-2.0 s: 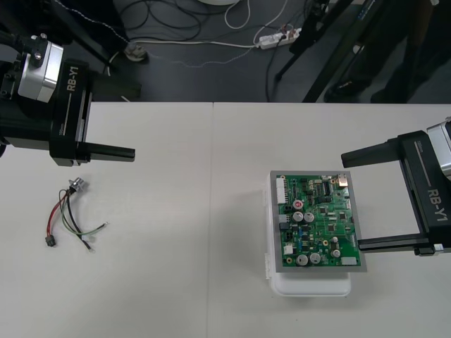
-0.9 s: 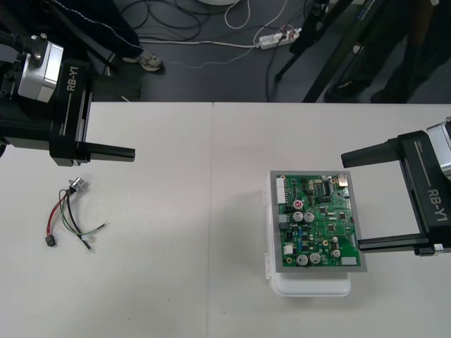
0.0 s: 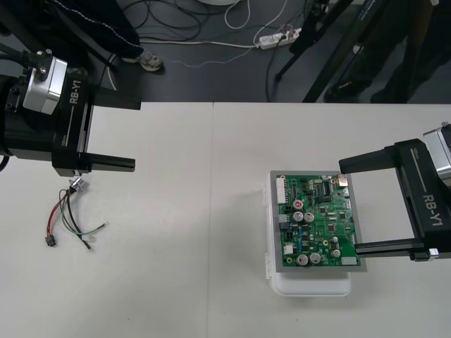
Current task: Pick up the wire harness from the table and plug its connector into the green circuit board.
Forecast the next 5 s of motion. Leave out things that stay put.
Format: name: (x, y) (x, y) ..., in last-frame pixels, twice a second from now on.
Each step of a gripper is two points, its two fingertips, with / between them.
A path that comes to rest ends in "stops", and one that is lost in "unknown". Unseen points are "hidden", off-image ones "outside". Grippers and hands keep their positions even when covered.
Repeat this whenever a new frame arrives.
robot's left gripper: (132, 166)/(139, 112) (122, 163)/(128, 111) (85, 171)/(101, 122) (50, 173)/(75, 134) (36, 186)/(70, 164) (32, 181)/(66, 178) (29, 170)/(62, 173) (39, 167)/(69, 176) (43, 173)/(75, 185) (47, 175)/(80, 186) (52, 175)/(84, 185)
robot's right gripper: (353, 242)/(339, 170) (352, 239)/(340, 167) (377, 227)/(363, 153) (403, 241)/(388, 164) (410, 245)/(394, 164) (405, 245)/(389, 164) (391, 241)/(378, 164) (385, 239)/(373, 164) (385, 239)/(373, 164) (382, 242)/(368, 167) (380, 245)/(366, 169)

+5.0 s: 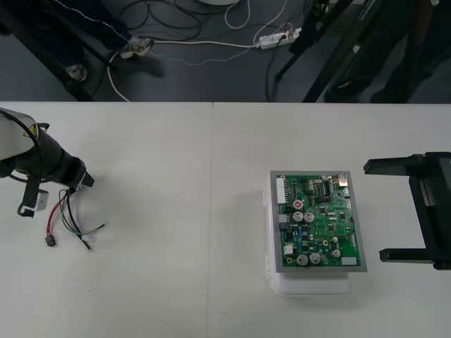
wire harness: (75, 214) (75, 214) (75, 214) (75, 214) (75, 214) (80, 209) (84, 191) (81, 166) (90, 151) (129, 143) (187, 138)
robot's left gripper: (52, 175)/(84, 185) (55, 181)/(86, 192) (59, 182)/(90, 193) (70, 185)/(81, 189) (68, 185)/(79, 189) (77, 177)/(88, 179) (75, 160)/(86, 157) (68, 135)/(76, 128) (68, 131)/(75, 113) (95, 168)/(102, 145) (143, 202)/(151, 176)
robot's right gripper: (380, 245)/(366, 169) (380, 247)/(365, 170) (381, 247)/(365, 170) (381, 247)/(365, 170) (381, 246)/(365, 169) (383, 244)/(367, 168) (390, 243)/(371, 164) (391, 242)/(371, 162) (391, 239)/(371, 159) stops

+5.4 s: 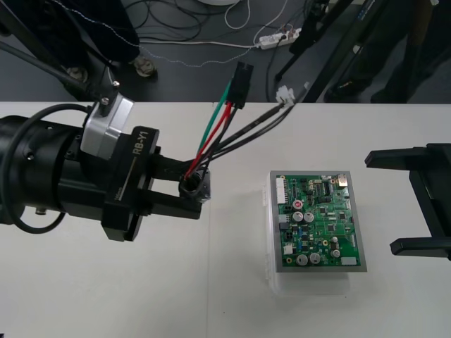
wire harness: (233, 134) (281, 163) (294, 180) (293, 192) (291, 214) (290, 229) (290, 235) (291, 242) stops
robot's left gripper: (196, 212)/(201, 186) (243, 251)/(249, 228) (256, 269)/(261, 245) (251, 288)/(257, 264) (248, 294)/(254, 271) (248, 316)/(253, 297) (249, 319)/(254, 300) (249, 322)/(254, 302) stops
robot's right gripper: (392, 237)/(368, 161) (390, 237)/(367, 162) (393, 232)/(369, 155) (416, 202)/(389, 131) (396, 171)/(362, 104) (389, 148)/(343, 81) (373, 179)/(321, 118) (354, 205)/(298, 145) (353, 219)/(289, 160) (374, 216)/(299, 153) (345, 190)/(321, 171)

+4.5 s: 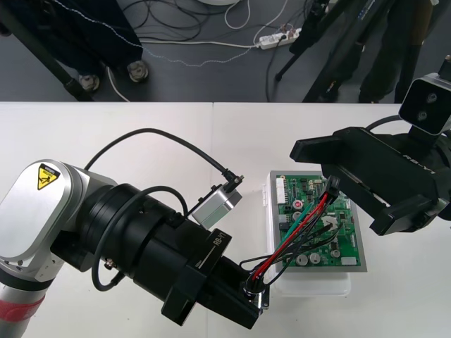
wire harness: (292, 243) (292, 243) (293, 243) (294, 243) (292, 243) (281, 239) (293, 236) (311, 232) (301, 214) (276, 182) (274, 179)
robot's left gripper: (249, 323)/(255, 304) (249, 323)/(255, 304) (249, 323)/(255, 304) (249, 324)/(255, 303) outside/(259, 288) (232, 306)/(244, 256) (225, 257)/(231, 208) (217, 233)/(214, 183) (226, 225)/(219, 166) (239, 214)/(228, 150) (238, 195)/(229, 134)
robot's right gripper: (374, 216)/(299, 153) (345, 190)/(321, 171) (336, 183)/(329, 178) (336, 184)/(330, 178) (335, 185)/(328, 179) (333, 197)/(327, 192) (345, 217)/(339, 211) (363, 210)/(357, 203) (307, 168)/(305, 161) (300, 147)/(299, 140) (309, 136)/(308, 129)

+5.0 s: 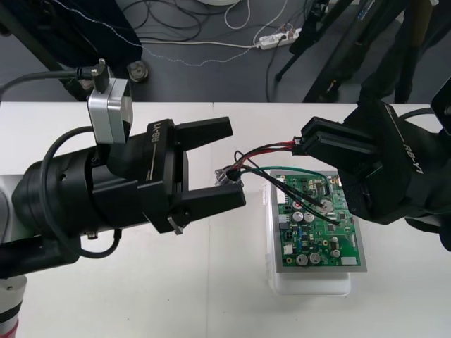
wire harness: (274, 179) (268, 183) (265, 188) (266, 191) (270, 193) (273, 194) (274, 197) (264, 202) (266, 204) (267, 206) (258, 203)
robot's left gripper: (238, 195)/(229, 134) (245, 187)/(237, 117) (261, 197)/(255, 122) (274, 204)/(268, 131) (276, 179)/(275, 159) (277, 174)/(276, 165) (277, 178)/(277, 169) (276, 186)/(275, 161) (274, 176)/(274, 172) (273, 175)/(273, 172) (263, 172)/(263, 169)
robot's right gripper: (309, 136)/(308, 129) (300, 142)/(299, 135) (297, 148)/(295, 140) (292, 152)/(290, 145) (290, 154)/(289, 146) (290, 151)/(289, 144) (292, 157)/(291, 149) (294, 164)/(293, 156) (296, 163)/(294, 155) (297, 164)/(295, 156) (303, 196)/(290, 136)

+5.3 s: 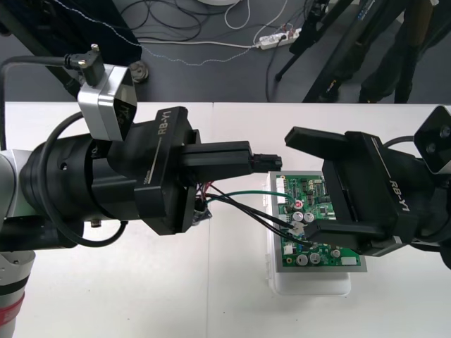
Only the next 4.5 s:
wire harness: (249, 199) (209, 175) (192, 163) (196, 168) (203, 190) (213, 210) (227, 223) (238, 233) (246, 236) (249, 237)
robot's left gripper: (247, 166)/(247, 163) (202, 144)/(202, 142) (182, 135)/(182, 133) (187, 146)/(187, 145) (202, 183)/(202, 181) (210, 202)/(210, 201) (228, 214)/(228, 213) (241, 226)/(241, 225) (253, 227)/(253, 226) (259, 229)/(259, 227)
robot's right gripper: (309, 220)/(289, 137) (349, 268)/(322, 193) (366, 238)/(346, 174) (382, 228)/(367, 171) (397, 214)/(389, 161) (394, 227)/(383, 176) (393, 231)/(381, 183) (383, 229)/(372, 183) (372, 235)/(363, 191) (368, 237)/(359, 193)

